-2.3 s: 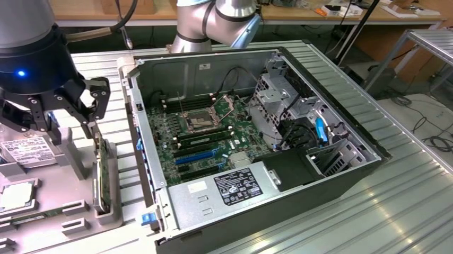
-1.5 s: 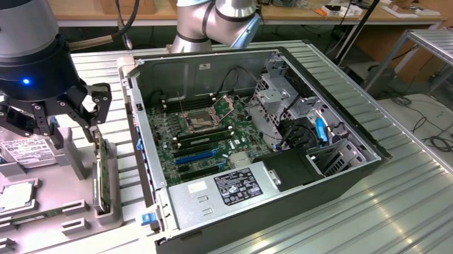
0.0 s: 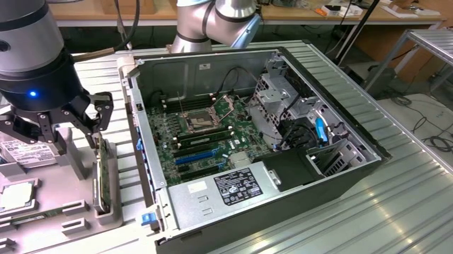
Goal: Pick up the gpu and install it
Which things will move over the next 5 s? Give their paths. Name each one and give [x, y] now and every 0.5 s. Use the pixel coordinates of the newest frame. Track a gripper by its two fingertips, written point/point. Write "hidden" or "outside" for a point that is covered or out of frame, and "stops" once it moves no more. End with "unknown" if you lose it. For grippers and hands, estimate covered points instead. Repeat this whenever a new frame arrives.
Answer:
gripper: [94, 144]/[67, 150] [95, 146]/[69, 152] [96, 149]/[70, 154] [97, 152]/[71, 158] [98, 156]/[73, 162] [100, 160]/[75, 166] [101, 163]/[77, 169] [103, 168]/[79, 174] [106, 168]/[81, 174] [108, 171]/[84, 177] [109, 174]/[85, 180]

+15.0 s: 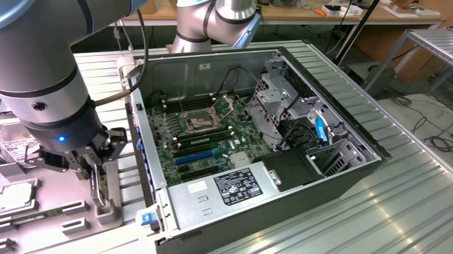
green graphics card: [98, 171] [98, 170] [97, 169] [96, 168] [96, 167] [95, 167] [95, 165] [94, 164] [93, 162] [92, 161] [91, 159]
gripper: [102, 171]/[91, 173] [101, 170]/[90, 172] [101, 168]/[90, 171] [100, 165]/[88, 168] [99, 165]/[88, 168] [99, 164]/[88, 167] [99, 163]/[87, 166] [98, 161]/[86, 164] [97, 159]/[85, 162] [96, 157]/[84, 160] [95, 155]/[83, 158]

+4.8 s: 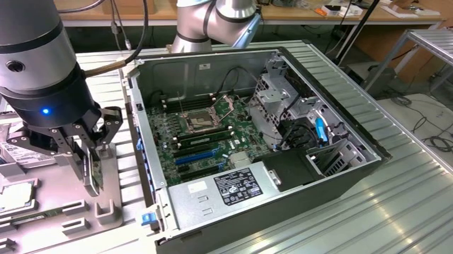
green graphics card: [91, 159] [90, 158] [89, 156] [88, 155] [88, 153] [87, 152] [86, 150] [85, 148] [84, 146] [83, 144] [82, 143]
gripper: [95, 156]/[83, 159] [94, 154]/[82, 157] [94, 153]/[82, 155] [93, 151]/[80, 153] [92, 149]/[80, 152] [91, 147]/[79, 150] [90, 145]/[78, 148] [89, 143]/[76, 145] [88, 141]/[75, 143] [87, 138]/[74, 140] [86, 136]/[73, 138]

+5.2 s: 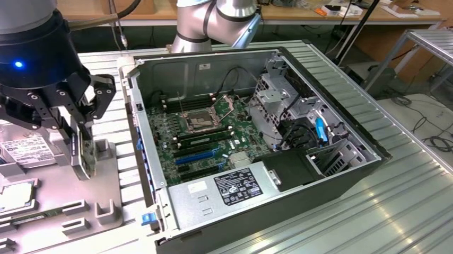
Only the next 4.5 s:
green graphics card: [82, 142] [82, 141] [81, 139] [80, 136] [79, 134] [78, 133] [77, 130] [75, 128] [73, 124] [71, 119]
gripper: [86, 135]/[72, 138] [85, 133]/[71, 136] [84, 131]/[70, 134] [83, 128]/[69, 131] [82, 126]/[67, 129] [81, 125]/[67, 128] [81, 124]/[66, 127] [80, 121]/[65, 124] [78, 116]/[62, 119] [76, 112]/[60, 115]

